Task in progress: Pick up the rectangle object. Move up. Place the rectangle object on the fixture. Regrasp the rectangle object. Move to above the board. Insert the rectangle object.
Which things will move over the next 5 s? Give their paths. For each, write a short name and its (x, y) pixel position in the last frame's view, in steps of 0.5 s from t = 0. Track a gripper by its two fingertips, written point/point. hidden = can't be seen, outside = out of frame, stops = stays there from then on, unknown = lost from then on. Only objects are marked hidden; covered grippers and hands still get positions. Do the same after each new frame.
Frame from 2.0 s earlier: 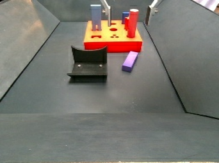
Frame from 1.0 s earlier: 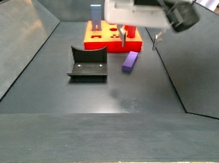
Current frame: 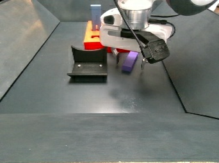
purple rectangular block: (130, 62) (130, 62) (130, 62) (131, 62) (133, 62) (133, 61) (135, 50) (136, 37) (137, 18) (130, 7) (117, 1)
gripper: (118, 63)/(140, 68) (120, 63)/(142, 68) (120, 64)/(141, 69) (126, 65)/(136, 68) (127, 65)/(136, 68) (127, 65)/(136, 67) (127, 54)/(138, 56) (128, 41)/(140, 43) (131, 21)/(144, 24) (122, 6)/(135, 7) (109, 1)/(123, 2)

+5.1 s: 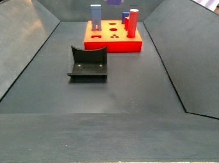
purple rectangular block: (114, 0) (104, 5) (97, 15) (94, 28) (90, 40) hidden hidden (89, 59) stops
gripper: (106, 0)/(120, 1) (95, 2)/(109, 3) (85, 20)/(99, 21) (80, 22)/(94, 21) (83, 42)/(95, 41) (83, 60)/(95, 59) (83, 66)/(94, 66) (74, 58)/(99, 58) (70, 41)/(98, 41) (70, 19)/(99, 18) (72, 6)/(100, 3)

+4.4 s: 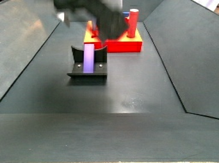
purple rectangular block: (89, 59) (89, 59) (89, 59) (89, 59) (89, 59) (89, 59) (89, 59) (89, 59) (89, 59) (90, 58) (91, 50)
gripper: (69, 26)/(98, 25) (72, 6)/(100, 4) (72, 7)/(100, 4) (71, 7)/(100, 4) (71, 6)/(101, 4) (71, 4)/(102, 3) (71, 7)/(102, 5) (76, 31)/(104, 28) (78, 48)/(103, 45) (83, 57)/(98, 56) (85, 49)/(98, 48)

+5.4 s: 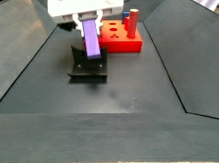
purple rectangular block: (91, 39) (92, 19) (94, 1) hidden hidden hidden hidden hidden hidden (98, 8) (97, 10)
gripper: (85, 38)/(99, 36) (85, 19)/(101, 17) outside outside outside outside outside outside outside (95, 2)/(103, 2) (90, 8)/(99, 8)

